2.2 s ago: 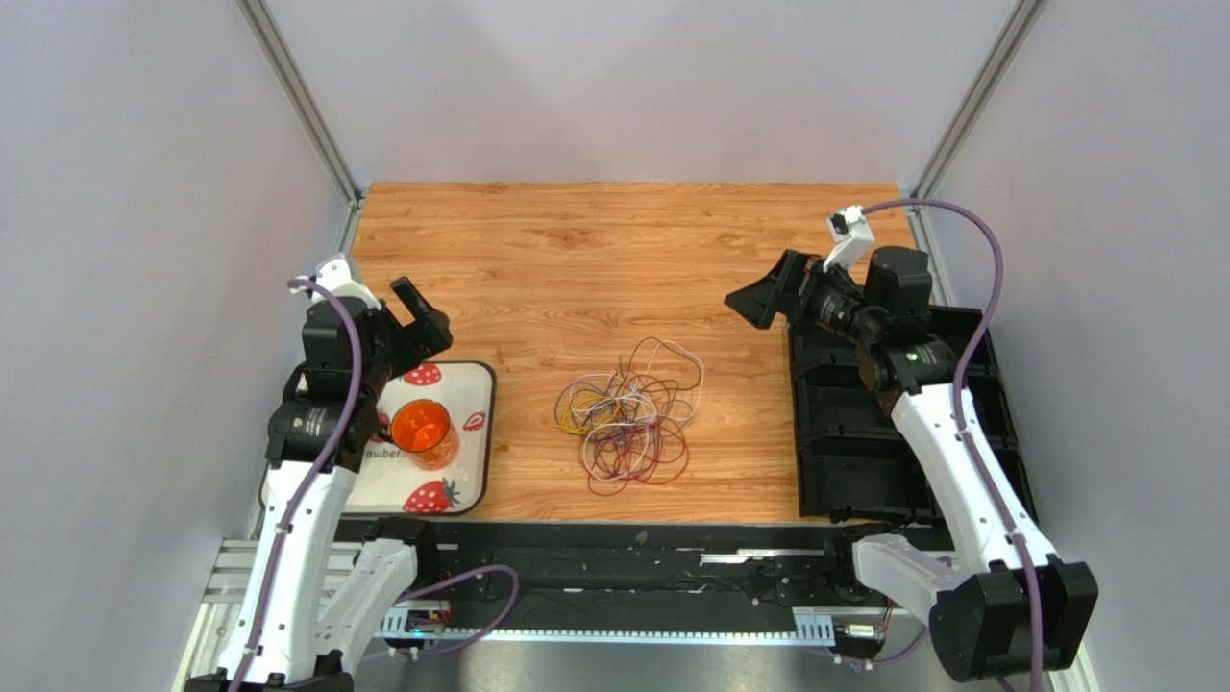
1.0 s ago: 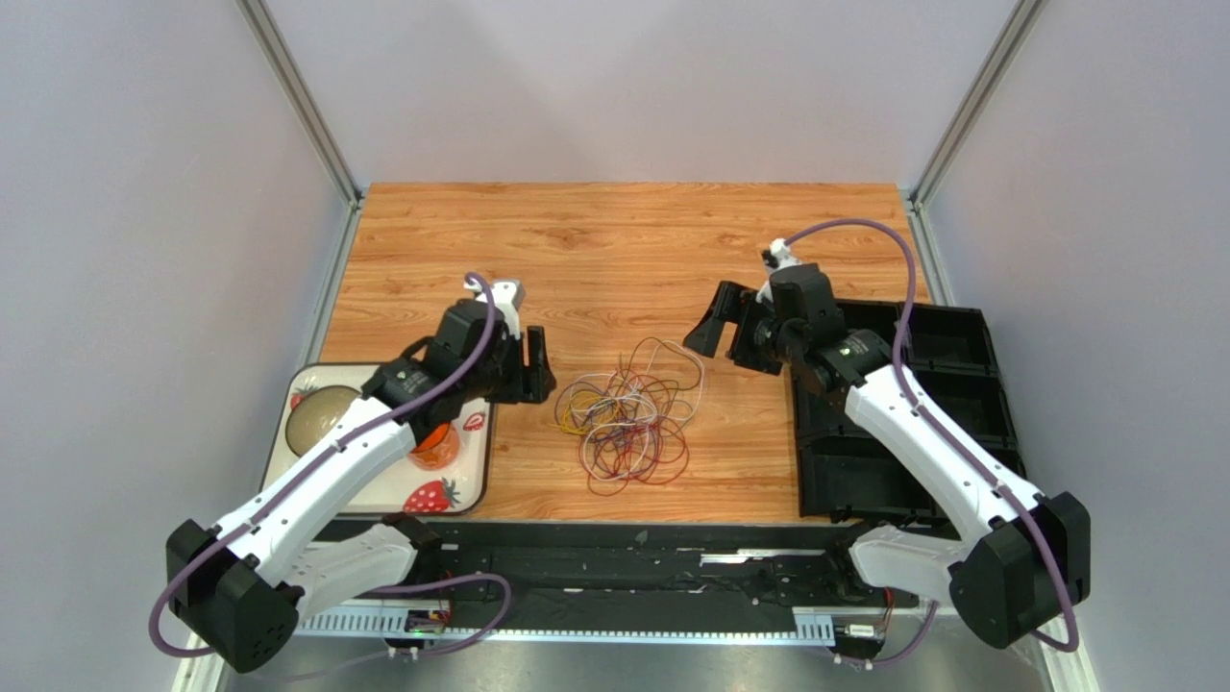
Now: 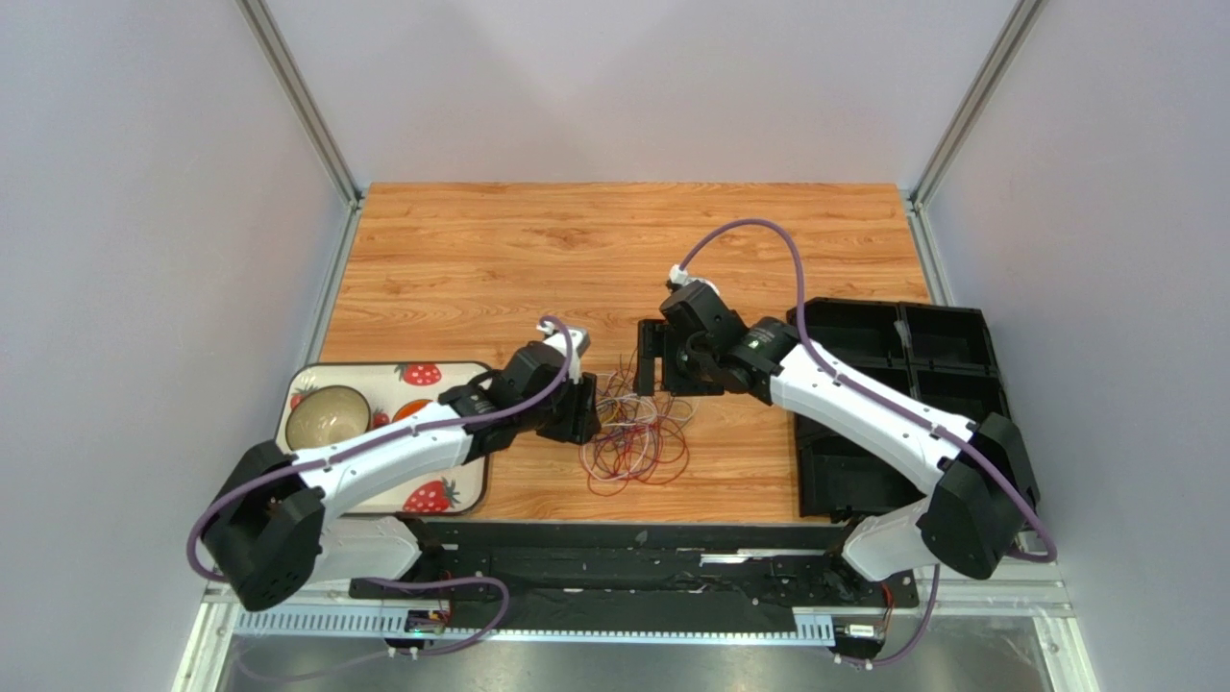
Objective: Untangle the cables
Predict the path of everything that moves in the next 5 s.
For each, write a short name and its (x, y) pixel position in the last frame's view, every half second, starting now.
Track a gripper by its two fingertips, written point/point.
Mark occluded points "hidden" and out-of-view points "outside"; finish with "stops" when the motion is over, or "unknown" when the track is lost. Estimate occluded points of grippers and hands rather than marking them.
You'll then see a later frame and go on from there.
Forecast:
yellow cable: (588, 408) (588, 408) (588, 408) (588, 408) (588, 408) (588, 408) (588, 408) (594, 403) (610, 391) (616, 402) (629, 421)
robot's left gripper: (575, 421)/(599, 427) (598, 415)/(621, 424) (607, 414)/(610, 415) (605, 409)/(612, 412) (608, 404)/(625, 414) (607, 409)/(621, 418) (610, 405)/(619, 411) (621, 375)/(621, 375) (643, 240)/(643, 240) (642, 327)/(642, 327) (685, 385)/(701, 391)
robot's right gripper: (636, 387)/(680, 387) (676, 389)/(720, 392) (682, 401)/(726, 403) (683, 402)/(727, 404) (683, 404)/(727, 406) (686, 407)/(730, 408) (686, 407)/(731, 408) (689, 406)/(733, 407) (694, 396)/(739, 397) (722, 376)/(767, 379) (730, 391)/(774, 397)

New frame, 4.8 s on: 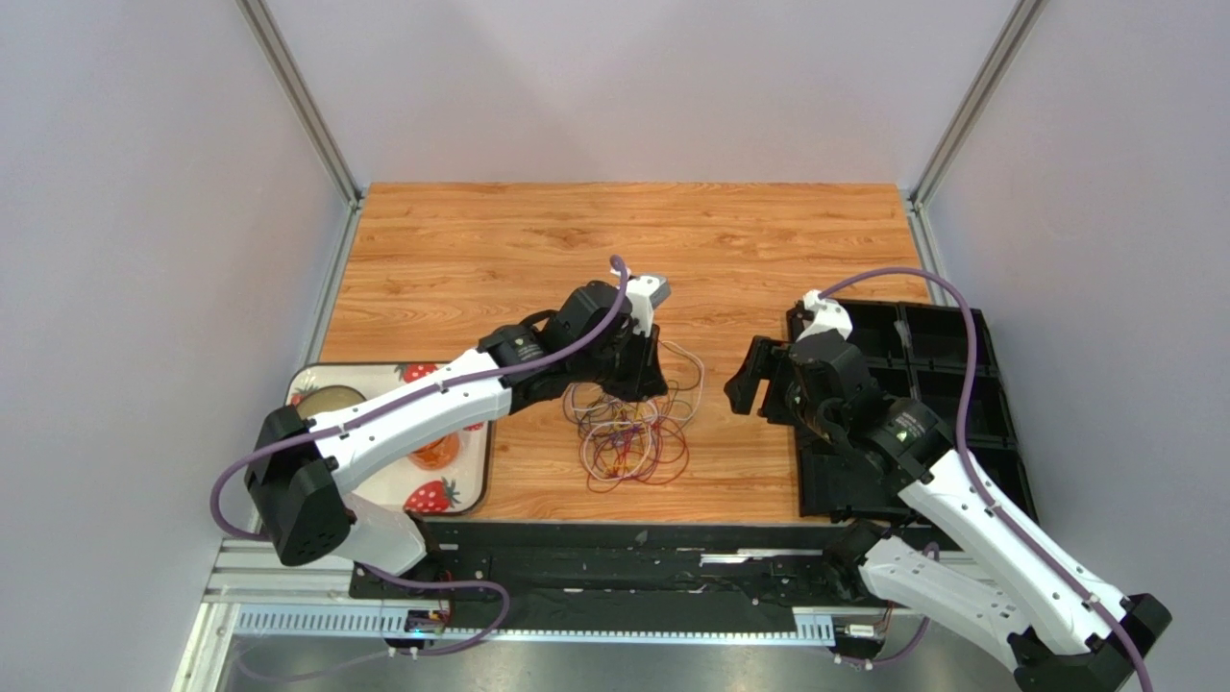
yellow cable: (623, 413) (641, 433) (647, 440) (648, 440) (648, 440) (647, 435) (650, 406) (704, 253) (801, 265) (864, 285) (908, 299)
robot's left gripper: (663, 391)/(663, 391) (682, 397)/(720, 413) (537, 331)/(587, 346) (473, 383)/(523, 398) (468, 387)/(519, 403) (467, 386)/(519, 401) (466, 386)/(518, 399) (487, 299)/(530, 290) (515, 211)/(549, 183) (526, 195)/(552, 165) (549, 333)/(590, 325)
robot's right gripper: (727, 389)/(771, 394) (742, 395)/(784, 403) (709, 453)/(747, 458) (689, 458)/(720, 459) (691, 455)/(703, 455) (702, 457)/(702, 457) (702, 384)/(702, 384) (766, 238)/(766, 238) (829, 240)/(829, 240) (885, 255)/(885, 255) (966, 263)/(966, 263)

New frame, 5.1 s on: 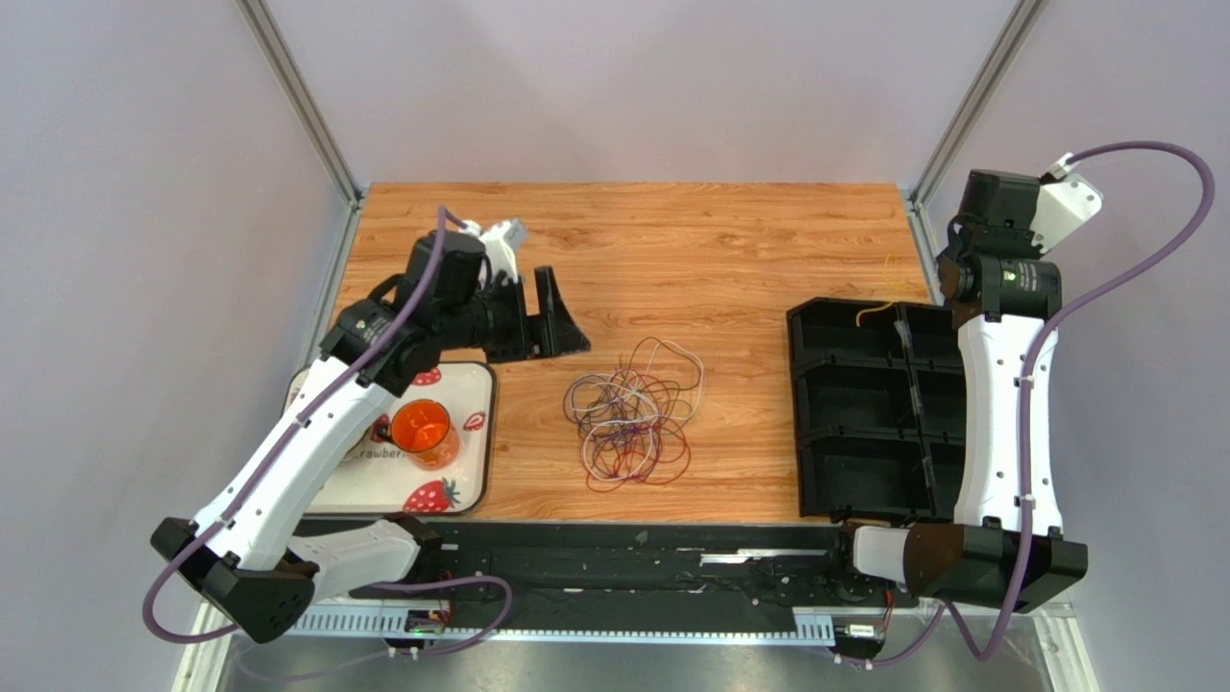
yellow cable: (911, 300) (957, 336) (948, 334) (940, 340) (937, 343) (940, 348) hidden (940, 348) stops
robot's left gripper: (545, 349)/(586, 343) (496, 396)/(540, 399) (485, 407)/(530, 412) (487, 406)/(531, 411) (486, 405)/(530, 410) (486, 404)/(530, 409) (527, 421)/(569, 428) (592, 442)/(628, 450) (622, 434)/(653, 440) (640, 444)/(640, 444) (619, 439)/(619, 439)
robot's right gripper: (978, 268)/(978, 268) (1029, 308)/(1029, 308) (1008, 318)/(1008, 318) (968, 343)/(968, 343) (953, 336)/(955, 339) (934, 283)/(961, 324) (791, 294)/(827, 314) (719, 370)/(752, 379) (697, 382)/(727, 389) (699, 391)/(711, 394) (698, 392)/(698, 392)

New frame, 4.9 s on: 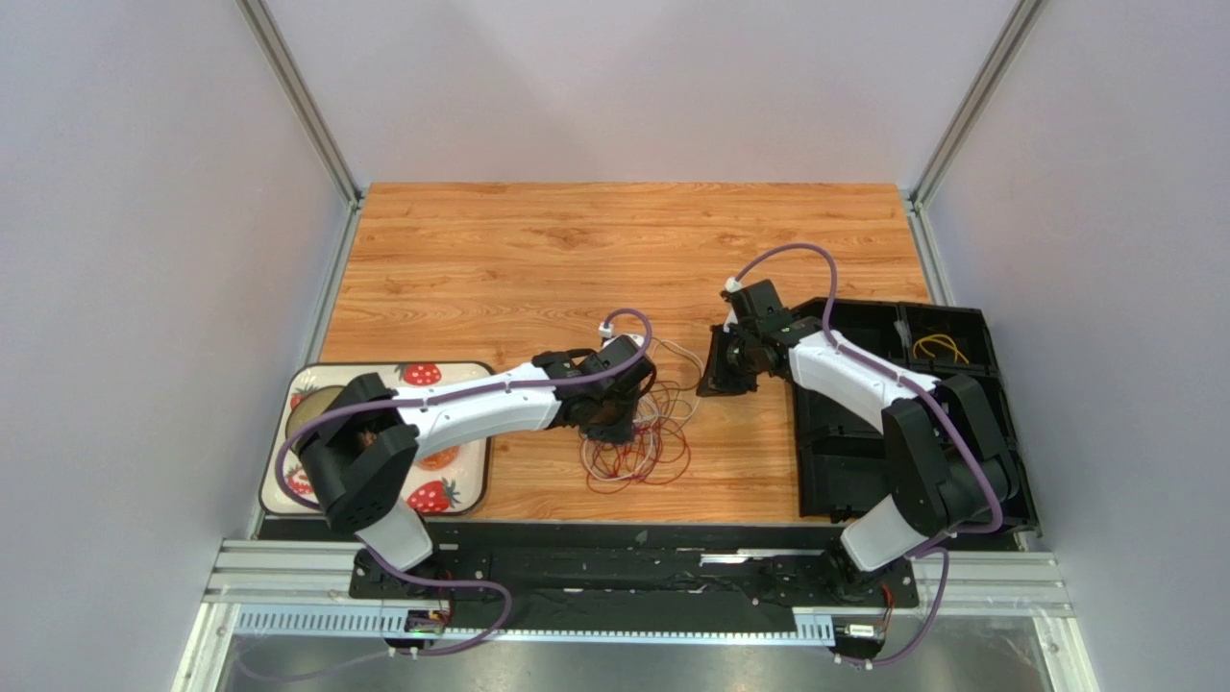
white cable: (644, 394) (644, 394) (647, 393) (666, 366) (706, 296) (747, 230) (768, 213) (819, 135) (876, 112) (876, 111) (875, 189)
dark brown cable: (646, 392) (646, 392) (646, 392) (653, 392) (676, 390) (690, 386) (691, 386) (696, 383) (719, 375) (724, 396) (726, 396)
red cable: (636, 438) (636, 438) (636, 438) (629, 435) (611, 428) stops
pale pink cable: (615, 425) (615, 425) (615, 425) (600, 416) (572, 403) stops
dark blue cable: (603, 408) (603, 408) (603, 408) (592, 403) (564, 390) stops
robot's left gripper: (623, 439)/(623, 439) (592, 433)/(627, 440) (627, 441)/(659, 451) (630, 446)/(630, 446) (576, 418)/(576, 418) (573, 414)/(607, 420) (556, 369)/(601, 381) (448, 405)/(498, 418) (446, 401)/(496, 414) (529, 390)/(569, 404) (542, 371)/(581, 384)
robot's right gripper: (698, 392)/(699, 392) (693, 392)/(704, 394) (698, 390)/(698, 390) (706, 341)/(706, 341) (745, 223)/(745, 223) (815, 179)/(815, 179) (817, 136)/(817, 136) (916, 31)/(916, 31) outside (997, 0)/(997, 0) (942, 85)/(942, 85)

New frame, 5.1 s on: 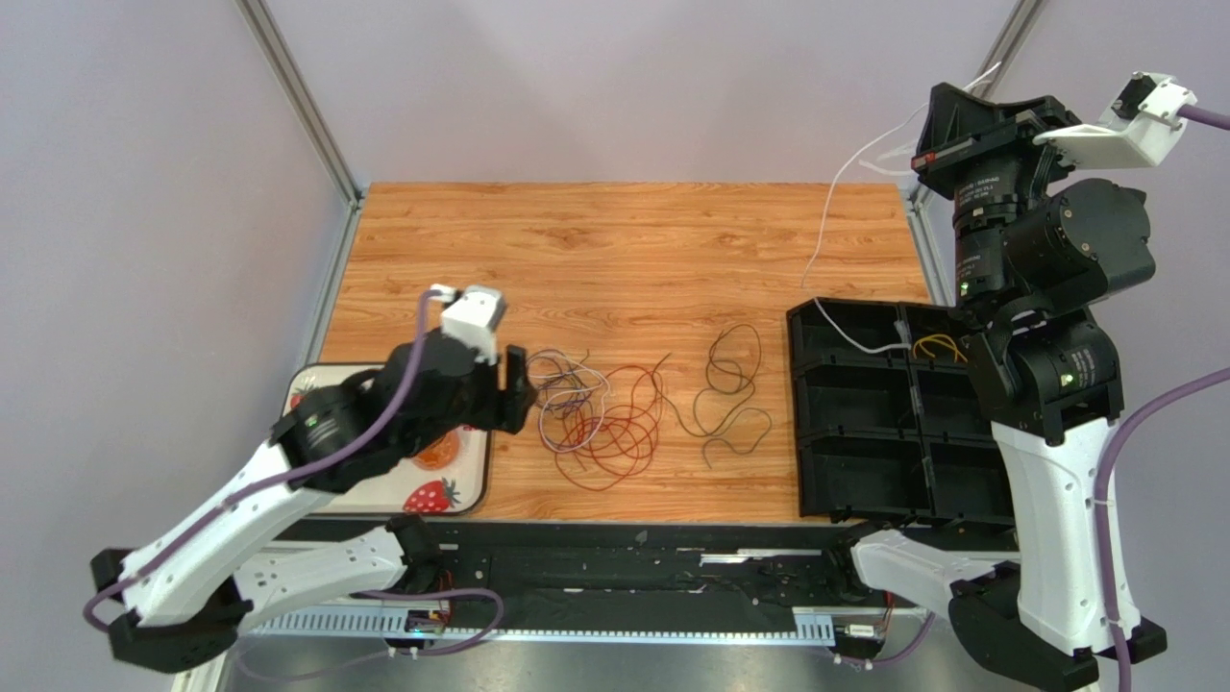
white cable: (874, 208) (876, 215) (875, 243) (873, 275) (856, 297) (848, 305) (837, 307) (834, 309) (832, 324) (848, 332) (835, 333)
robot's left gripper: (495, 380)/(536, 392) (421, 408)/(466, 416) (429, 407)/(475, 415) stops
robot's right gripper: (946, 88)/(946, 88) (955, 115)/(955, 115) (955, 135)/(955, 135) (940, 192)/(940, 192) (925, 238)/(925, 238) (898, 251)/(898, 251) (882, 257)/(882, 257) (889, 248)/(889, 248) (888, 294)/(888, 294) (935, 307)/(935, 307) (901, 309)/(901, 309)

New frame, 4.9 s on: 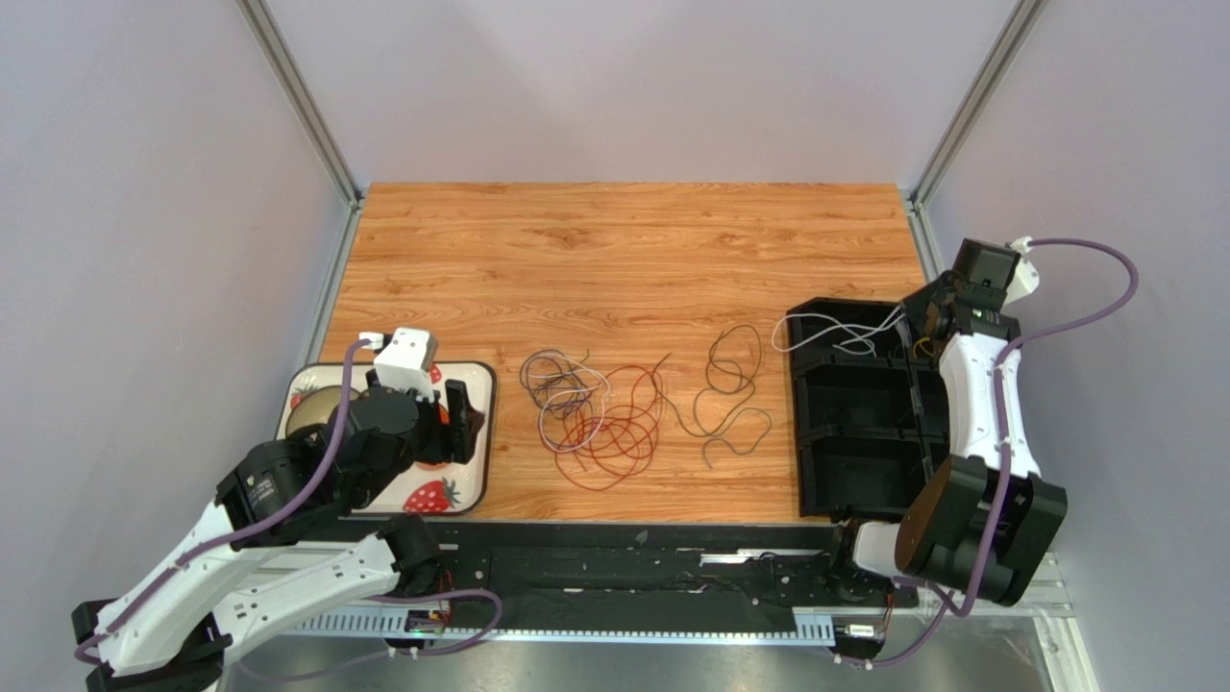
white cable: (836, 333) (823, 333) (819, 333) (817, 338) (818, 336) (817, 345) (815, 350) (804, 352) stops
robot's right gripper: (911, 307)/(911, 307) (858, 319)/(858, 319) (859, 319)/(859, 319) (860, 312)/(875, 328) (811, 287)/(835, 299) (856, 326)/(876, 340) (847, 321)/(872, 338) (800, 330)/(829, 342) (769, 326)/(796, 333) (760, 331)/(785, 337) (752, 325)/(776, 332)

